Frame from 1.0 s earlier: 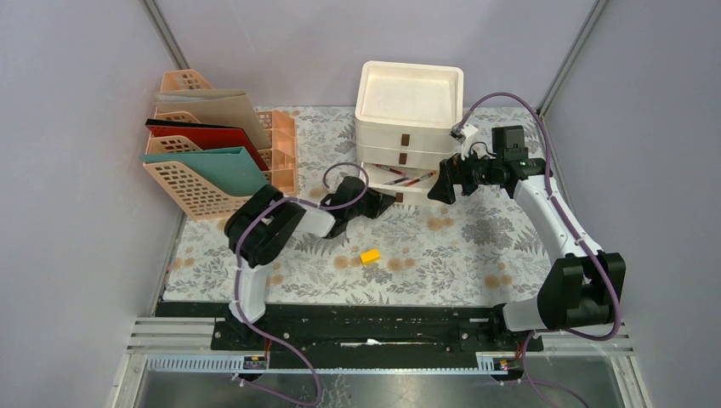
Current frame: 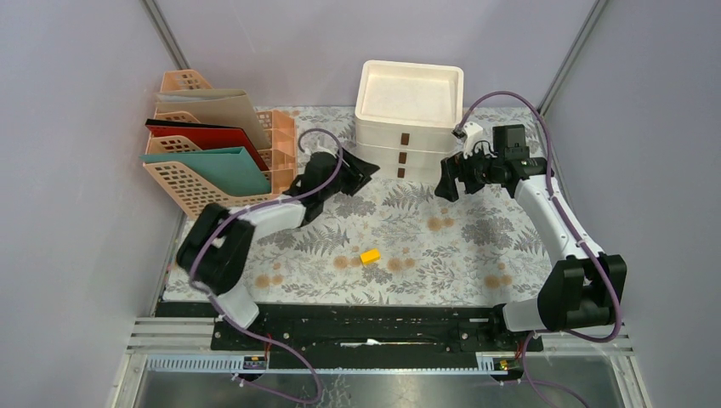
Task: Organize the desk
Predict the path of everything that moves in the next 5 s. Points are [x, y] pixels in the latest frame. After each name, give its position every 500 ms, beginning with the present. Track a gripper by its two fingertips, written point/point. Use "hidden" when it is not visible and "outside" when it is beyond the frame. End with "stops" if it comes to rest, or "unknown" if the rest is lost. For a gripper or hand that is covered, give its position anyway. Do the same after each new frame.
robot's left gripper: [371, 178]/[378, 168] [314, 167]/[342, 156] [287, 174]/[316, 163] [289, 176]/[318, 167] [295, 173]/[323, 164] [305, 175]/[330, 167] [307, 174]/[332, 165] [308, 175]/[333, 166] [313, 175]/[337, 166] [311, 179]/[335, 170] [299, 178]/[326, 169]
robot's right gripper: [436, 192]/[457, 179] [448, 181]/[476, 172] [453, 177]/[482, 169] [447, 169]/[476, 165] [442, 171]/[469, 166] stops

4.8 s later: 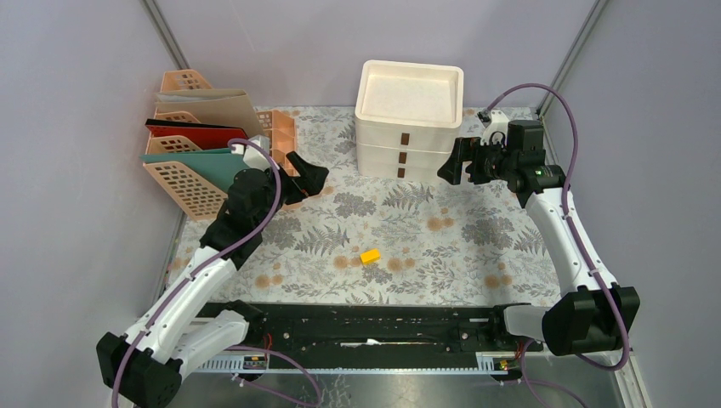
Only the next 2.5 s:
robot's left gripper: [300, 178]/[326, 169] [299, 179]/[326, 170] [299, 177]/[325, 168] [316, 180]/[340, 172] [288, 178]/[316, 168] [285, 179]/[312, 167]
robot's right gripper: [439, 172]/[465, 169] [440, 172]/[466, 169] [435, 172]/[459, 169] [427, 178]/[447, 175] [461, 170]/[491, 164] [456, 174]/[485, 170]

